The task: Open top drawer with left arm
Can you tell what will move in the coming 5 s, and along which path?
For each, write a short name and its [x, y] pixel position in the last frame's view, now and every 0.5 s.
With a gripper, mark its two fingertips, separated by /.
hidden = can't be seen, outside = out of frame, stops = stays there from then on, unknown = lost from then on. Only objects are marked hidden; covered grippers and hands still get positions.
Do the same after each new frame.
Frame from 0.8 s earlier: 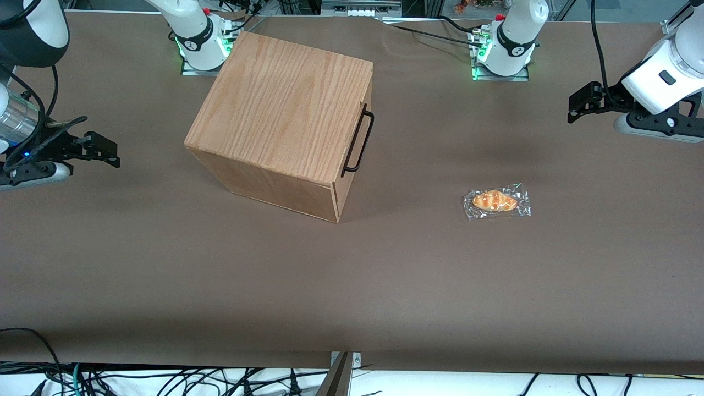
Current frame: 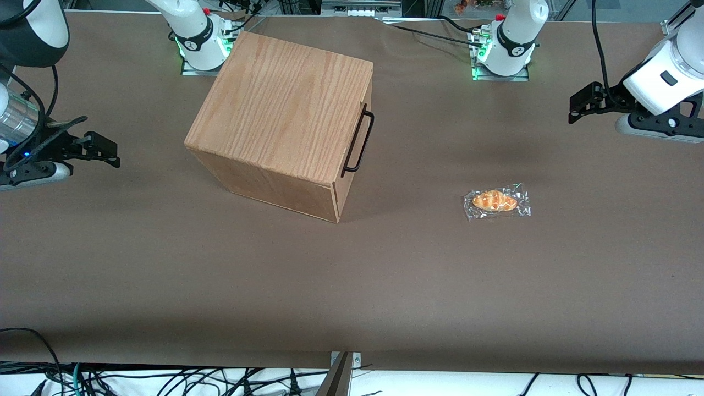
wooden top drawer with black handle: [308, 128] [308, 128] [308, 128] [308, 128] [308, 128] [308, 128] [308, 128] [308, 128] [309, 128] [310, 128] [324, 131]
gripper: [571, 120]/[616, 125] [570, 121]/[615, 127] [568, 124]/[612, 130] [555, 123]/[598, 130] [499, 133]/[536, 145] [405, 145]/[440, 155] [367, 136]/[400, 147] [364, 139]/[395, 152] [363, 141]/[394, 154] [365, 142]/[396, 155] [375, 150]/[406, 163]

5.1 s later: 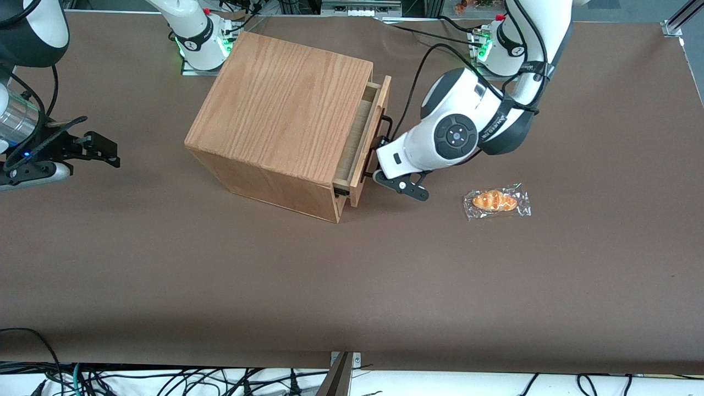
wooden top drawer with black handle: [327, 132] [347, 137] [352, 139] [359, 140] [365, 141] [369, 143] [375, 144] stops
gripper: [379, 152]/[410, 166] [401, 160]/[430, 174] [405, 159]/[434, 173] [412, 159]/[441, 173] [422, 160]/[450, 175] [424, 161]/[453, 176] [432, 163]/[460, 179] [435, 151]/[463, 168] [462, 135]/[495, 154] [536, 135]/[578, 145] [559, 149]/[605, 155]

